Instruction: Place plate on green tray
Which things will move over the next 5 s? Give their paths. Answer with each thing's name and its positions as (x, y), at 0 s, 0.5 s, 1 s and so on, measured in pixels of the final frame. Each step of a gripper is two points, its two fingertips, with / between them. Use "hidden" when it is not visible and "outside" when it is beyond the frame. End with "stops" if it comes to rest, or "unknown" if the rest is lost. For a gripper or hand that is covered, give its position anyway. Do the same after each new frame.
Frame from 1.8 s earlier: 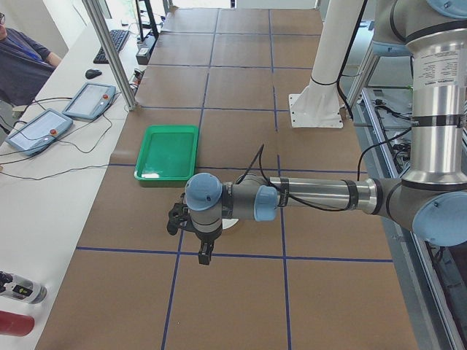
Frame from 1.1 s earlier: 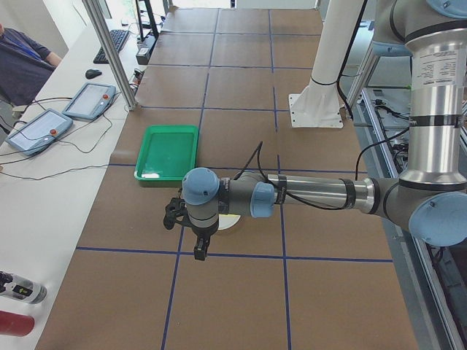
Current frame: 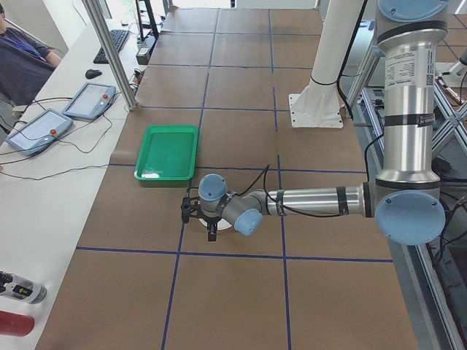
white plate with yellow utensil: (220, 214) (220, 214) (220, 214) (220, 214) (220, 213) (221, 209) (222, 205) (225, 196) (226, 185) (205, 172) (183, 158)
black robot gripper: (212, 241)/(212, 233) (215, 239)/(215, 232) (218, 238)/(218, 230) (219, 237)/(219, 231) (220, 235)/(220, 231) (220, 232)/(220, 228) (220, 230)/(220, 225) (221, 225)/(221, 220) (220, 218)/(220, 213) (195, 197)/(196, 193) (170, 176)/(172, 173)

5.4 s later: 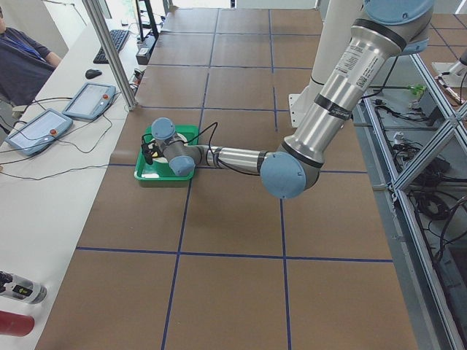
black robot gripper: (152, 160)/(154, 157) (153, 160)/(155, 157) (153, 159)/(156, 156) (155, 158)/(158, 154) (164, 151)/(166, 146) (163, 163)/(166, 160) (152, 196)/(157, 196) (162, 221)/(167, 219) (178, 243)/(181, 239) (194, 265)/(195, 258) (200, 272)/(201, 264)

